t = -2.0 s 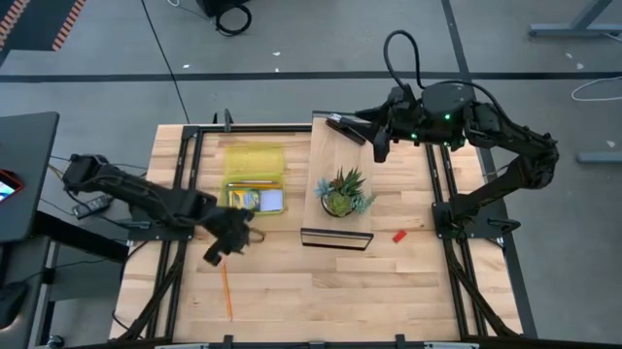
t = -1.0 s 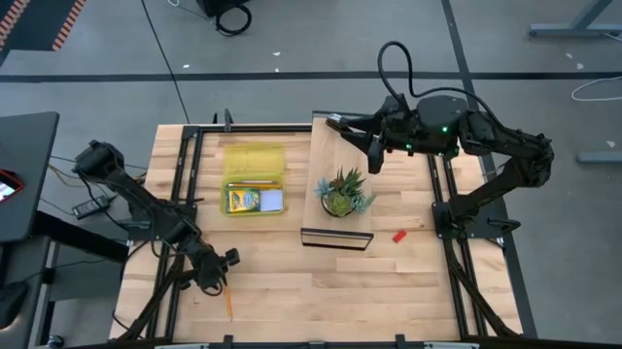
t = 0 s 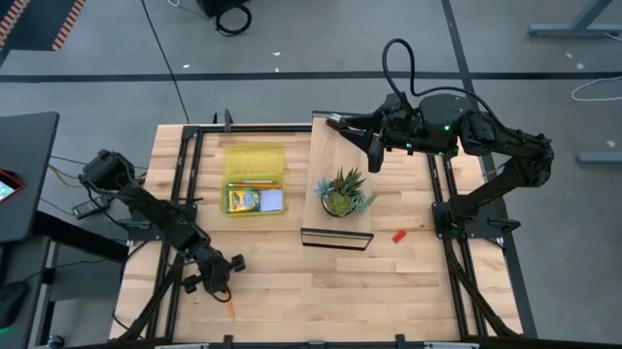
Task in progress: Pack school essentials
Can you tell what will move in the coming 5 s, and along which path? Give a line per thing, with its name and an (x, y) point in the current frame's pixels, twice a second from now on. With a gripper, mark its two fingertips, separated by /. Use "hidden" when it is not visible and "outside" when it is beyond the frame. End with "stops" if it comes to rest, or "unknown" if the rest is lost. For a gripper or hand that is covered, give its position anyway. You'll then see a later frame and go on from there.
orange pencil: (227, 288) (241, 282) (254, 276) (262, 272) stops
robot's left gripper: (224, 291)/(224, 291) (229, 290)/(229, 290) (240, 273)/(240, 273) (268, 261)/(262, 268) (265, 266)/(260, 271) (265, 263)/(262, 267) (262, 252)/(263, 257) (257, 258)/(259, 264) (255, 258)/(262, 263) stops

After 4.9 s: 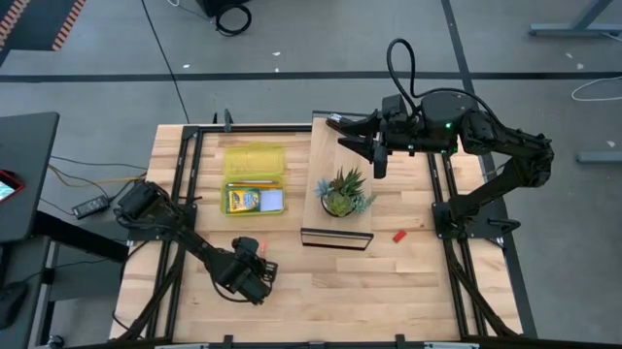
orange pencil: (259, 274) (258, 275) (252, 269) (246, 264) (241, 253) (245, 223) (256, 201) (252, 193) (250, 190) stops
robot's left gripper: (252, 260)/(261, 263) (254, 263)/(261, 265) (254, 266)/(255, 267) (249, 264)/(249, 264) (243, 248)/(244, 248) (249, 217)/(250, 218) (263, 202)/(263, 203) (259, 199)/(258, 201) (257, 191)/(257, 192) (254, 190)/(254, 191) (253, 187)/(253, 188)
robot's right gripper: (338, 141)/(341, 129) (338, 141)/(341, 129) (338, 140)/(341, 129) (338, 140)/(341, 129) (338, 140)/(341, 129) (338, 140)/(341, 129) (338, 120)/(343, 111) (340, 105)/(346, 96) stops

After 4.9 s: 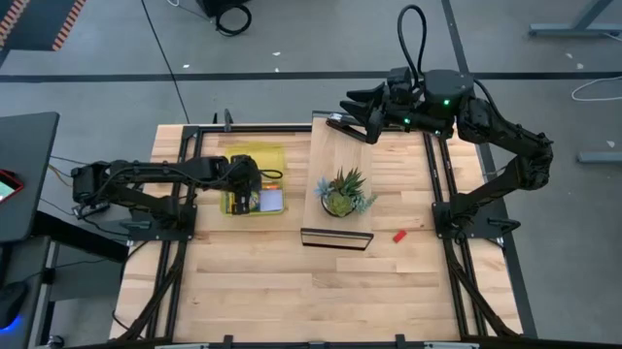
robot's left gripper: (253, 187)/(253, 188) (253, 187)/(253, 189) (253, 187)/(253, 188) (253, 187)/(253, 188) (258, 183)/(258, 184) (262, 180)/(262, 182) (260, 178)/(261, 186) (274, 178)/(275, 184) (275, 184)/(275, 188) (264, 185)/(264, 186) (269, 183)/(270, 183)
robot's right gripper: (340, 103)/(346, 95) (341, 102)/(347, 94) (341, 102)/(347, 94) (341, 102)/(347, 94) (341, 102)/(346, 94) (340, 102)/(346, 94) (341, 102)/(346, 94) (340, 102)/(346, 95) (340, 104)/(346, 96) (340, 104)/(346, 96) (344, 119)/(351, 111)

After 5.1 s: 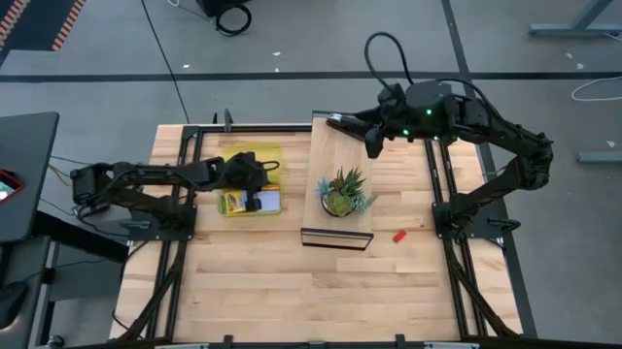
robot's left gripper: (269, 183)/(270, 183) (268, 183)/(269, 185) (265, 185)/(265, 186) (260, 192)/(259, 193) stops
robot's right gripper: (347, 125)/(354, 117) (375, 171)/(380, 160) (389, 210)/(392, 201) (404, 230)/(403, 220) (409, 235)/(403, 226) (405, 241)/(396, 232) (412, 245)/(400, 235) (409, 243)/(397, 232) (411, 240)/(399, 230) (405, 244)/(393, 234) (404, 242)/(399, 237)

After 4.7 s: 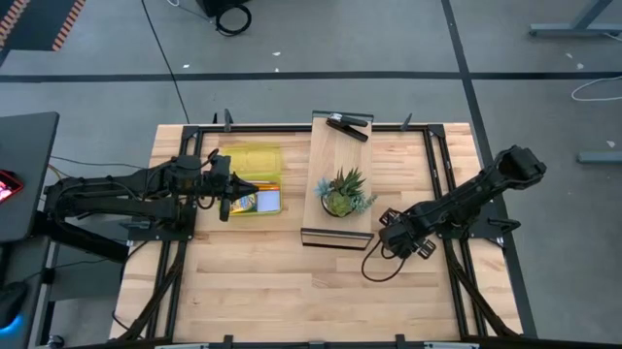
red eraser: hidden hidden hidden hidden (370, 200) (342, 177) (317, 171) (309, 170) (301, 169) stops
robot's left gripper: (258, 188)/(258, 189) (258, 188)/(258, 189) (258, 188)/(258, 189) (259, 183)/(259, 187) (259, 171)/(259, 176) (272, 169)/(272, 177) (274, 167)/(274, 180) (283, 167)/(283, 179) (294, 167)/(294, 180) (306, 167)/(307, 180) (307, 172)/(307, 180)
robot's right gripper: (406, 243)/(396, 235) (403, 241)/(398, 238) (394, 240)/(391, 236) (385, 236)/(383, 231) (373, 205)/(373, 199) (342, 179)/(343, 173) (309, 172)/(311, 166) (296, 169)/(298, 164) (296, 170)/(297, 165) stops

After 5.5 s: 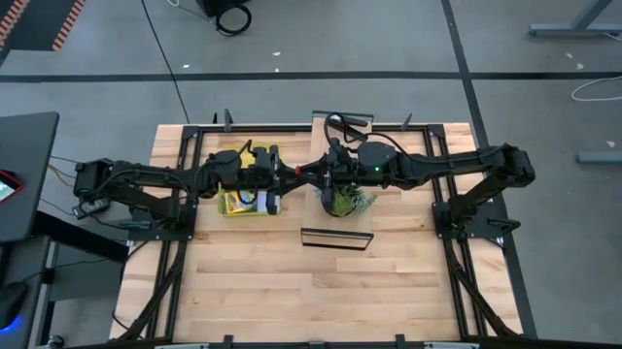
red eraser: (297, 172) (297, 172) (297, 172) (289, 174) (281, 180) (274, 189) (270, 195) (270, 200) stops
robot's left gripper: (307, 173)/(307, 179) (307, 173)/(307, 179) (307, 173)/(307, 178) (298, 170)/(298, 176) (284, 182)/(285, 188) (277, 189)/(278, 194) (269, 194)/(270, 198) (268, 198)/(268, 203) (266, 195)/(267, 205) (261, 194)/(261, 202) (258, 195)/(258, 200)
robot's right gripper: (297, 176)/(298, 171) (297, 176)/(298, 171) (297, 180)/(299, 169) (315, 164)/(317, 152) (335, 157)/(337, 145) (343, 157)/(345, 144) (343, 161)/(344, 149) (343, 165)/(345, 153) (344, 164)/(346, 152) (364, 156)/(365, 142) (379, 160)/(378, 147)

